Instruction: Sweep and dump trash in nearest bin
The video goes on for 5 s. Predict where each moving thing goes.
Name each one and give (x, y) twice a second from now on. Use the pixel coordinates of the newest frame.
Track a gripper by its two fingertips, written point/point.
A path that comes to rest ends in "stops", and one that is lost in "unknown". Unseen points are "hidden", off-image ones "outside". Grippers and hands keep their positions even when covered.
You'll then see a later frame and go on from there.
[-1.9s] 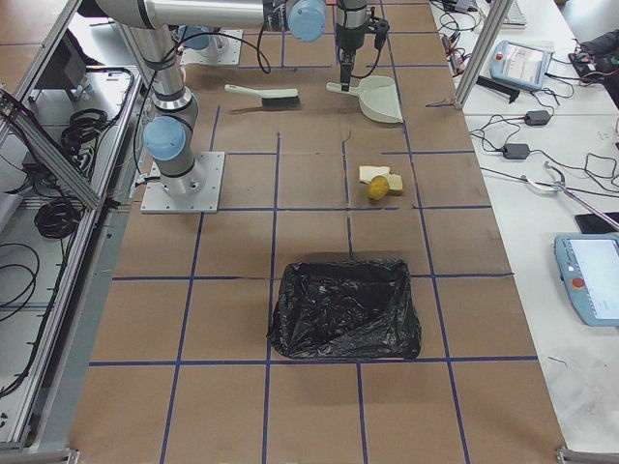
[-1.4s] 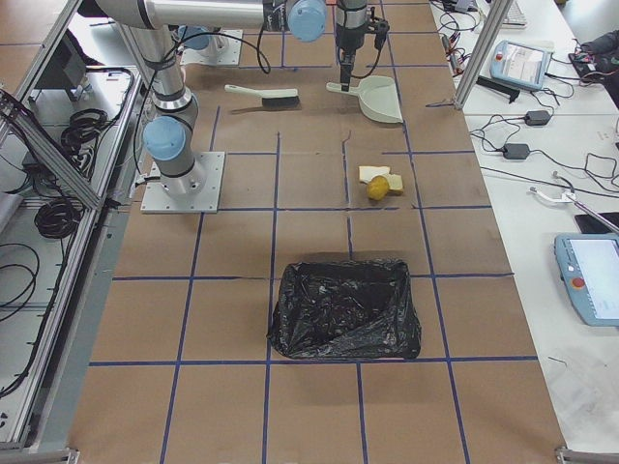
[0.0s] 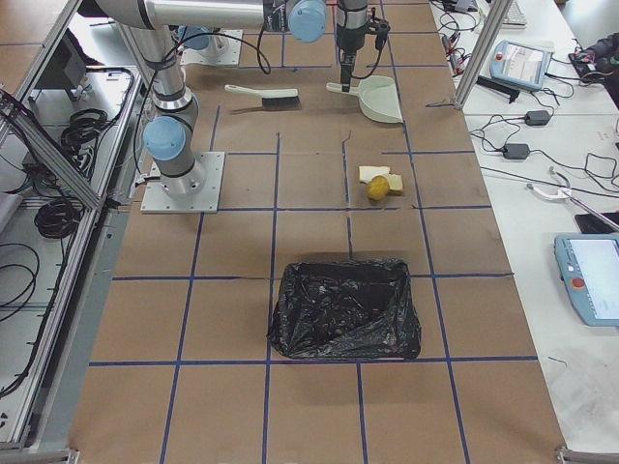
robot's left gripper: outside outside/(317, 2) outside/(303, 13) (279, 21)/(282, 35) (268, 49)/(268, 64) (254, 65)/(255, 79) (251, 80)/(249, 95) (245, 83)/(243, 98) (244, 85)/(242, 98) (244, 89)/(243, 97) (242, 92)/(242, 96)

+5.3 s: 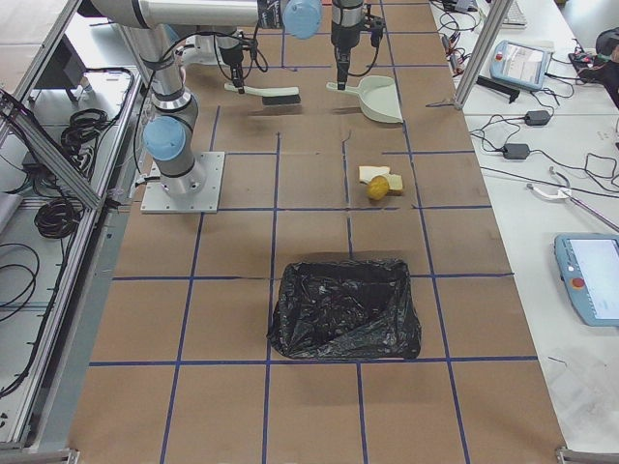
robot's left gripper: (244, 89)/(243, 93) (255, 70)/(255, 74) (279, 42)/(279, 46) (299, 14)/(300, 18) outside/(316, 0) stops
robot's right gripper: (343, 70)/(341, 89) (343, 70)/(341, 89) (343, 69)/(342, 88) (344, 70)/(342, 89) (350, 71)/(349, 90) (359, 62)/(361, 80) (360, 57)/(363, 74) (354, 61)/(357, 77) (346, 71)/(348, 86) (345, 79)/(348, 94) (345, 82)/(346, 97)

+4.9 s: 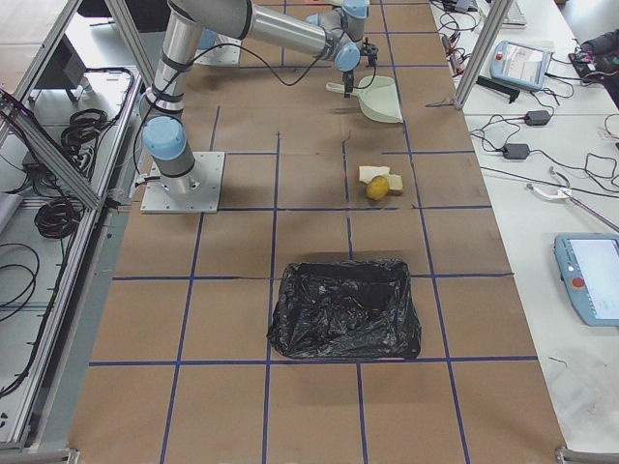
pale green dustpan: (376, 98) (376, 98) (376, 98) (376, 98) (376, 99) (380, 91) (384, 82) (390, 84) (395, 93) (399, 116) (399, 144)
robot's left gripper: outside/(317, 2) outside/(317, 2) outside/(317, 2) outside/(317, 2) outside/(317, 2) outside/(317, 2) outside/(317, 2) outside/(317, 3) (316, 3)/(317, 6) (316, 16)/(315, 19) (322, 43)/(321, 47)
robot's right gripper: (345, 82)/(346, 97) (344, 83)/(345, 98) (345, 85)/(346, 99) (345, 87)/(346, 99) (346, 91)/(346, 96) (348, 87)/(349, 92) (354, 74)/(354, 79) (359, 72)/(360, 78) (362, 83)/(365, 89) (366, 104)/(371, 110) (368, 143)/(376, 149)

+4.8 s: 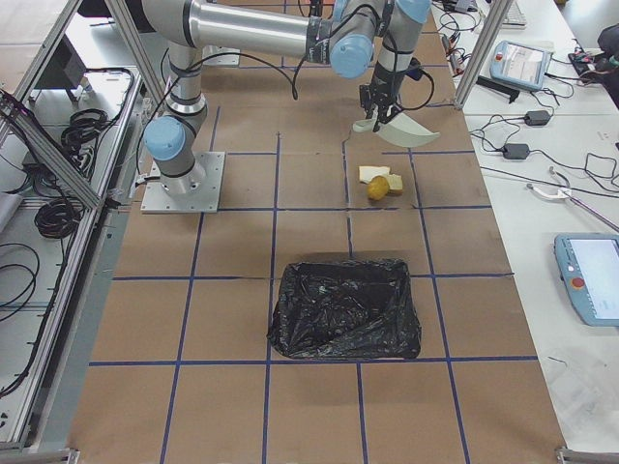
pale hand brush with dark bristles: hidden hidden (368, 92) (374, 103) (377, 124) (371, 144) (367, 150) (363, 156) (360, 160) hidden hidden
pale green dustpan: (401, 130) (396, 162) (391, 193) (387, 214) (385, 225) (386, 229) (386, 227) (387, 225) (387, 224) stops
yellow-orange potato-like lump: (377, 188) (377, 188) (377, 188) (377, 188) (377, 188) (377, 188) (377, 188) (377, 188) (378, 192) (380, 204) (381, 211)
cream bread-like piece: (373, 174) (373, 174) (373, 174) (373, 174) (373, 174) hidden hidden hidden hidden hidden (368, 207)
robot's left gripper: (318, 32)/(317, 36) (330, 55)/(328, 59) (337, 78)/(336, 82) (347, 94)/(347, 99) (351, 118)/(350, 124) (346, 133)/(345, 139) (343, 135)/(342, 141) (341, 139)/(340, 145) (335, 149)/(334, 154) (335, 162)/(334, 167) (331, 173)/(331, 177)
robot's right gripper: (367, 125)/(375, 131) (369, 166)/(379, 171) (379, 212)/(390, 216) (383, 237)/(395, 239) (386, 247)/(397, 249) (389, 251)/(400, 252) (390, 253)/(401, 253) (392, 248)/(403, 248) (388, 244)/(399, 244) stops

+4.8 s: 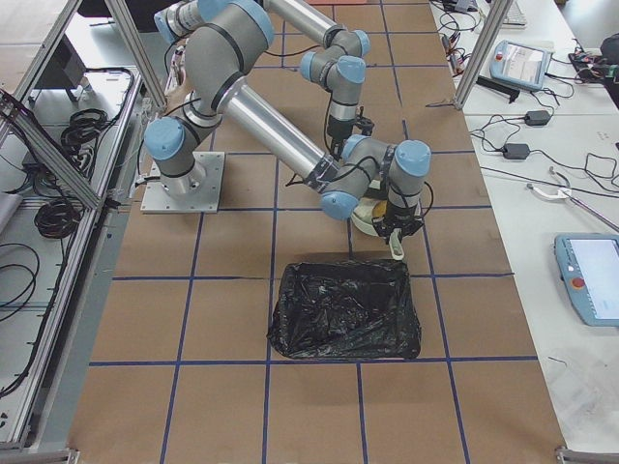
pale hand brush with dark bristles: hidden hidden hidden (368, 167) hidden hidden hidden hidden hidden (354, 152) (333, 124)
robot's left gripper: (333, 169)/(333, 173) (328, 178)/(328, 181) (329, 171)/(329, 174) (341, 158)/(341, 162) (346, 154)/(346, 159) (350, 160)/(350, 165) (347, 170)/(347, 175) (338, 177)/(338, 180) (340, 167)/(340, 171) (331, 142)/(331, 146) (305, 112)/(305, 116)

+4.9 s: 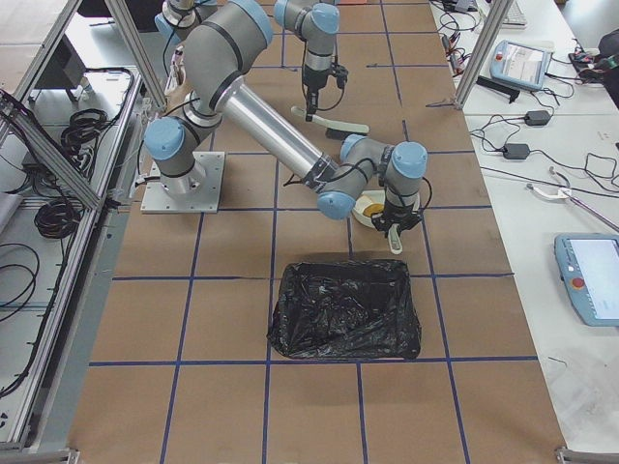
pale hand brush with dark bristles: (336, 126) (322, 114) (308, 103) (294, 91) (286, 91) (277, 92) (273, 94) (271, 95) stops
pale green dustpan: (386, 213) (382, 200) (378, 188) (373, 176) (366, 186) (358, 195) (354, 226) (351, 254) (349, 271) (347, 288) (344, 304)
yellow-orange potato-like lump: (375, 210) (370, 197) (365, 185) (360, 172) (353, 183) (346, 193) (343, 225) (339, 253) (334, 271) (329, 289) (325, 304)
cream bread-like piece: (366, 203) (360, 190) (355, 178) (350, 165) (342, 175) (334, 186) (330, 215) (326, 241) (322, 258) (318, 275) (315, 291)
robot's left gripper: (309, 116)/(309, 120) (284, 95)/(284, 99) (273, 85)/(273, 89) (269, 86)/(269, 90) (260, 85)/(260, 89) (251, 83)/(251, 88) (248, 85)/(248, 89) (246, 86)/(246, 91) stops
robot's right gripper: (386, 236)/(396, 235) (385, 229)/(396, 229) (381, 218)/(392, 218) (372, 200)/(383, 200) (363, 201)/(375, 201) (358, 221)/(370, 220) (359, 258)/(372, 257) (353, 291)/(367, 290) (341, 313)/(355, 312) (342, 324)/(356, 324) (340, 350)/(355, 350)

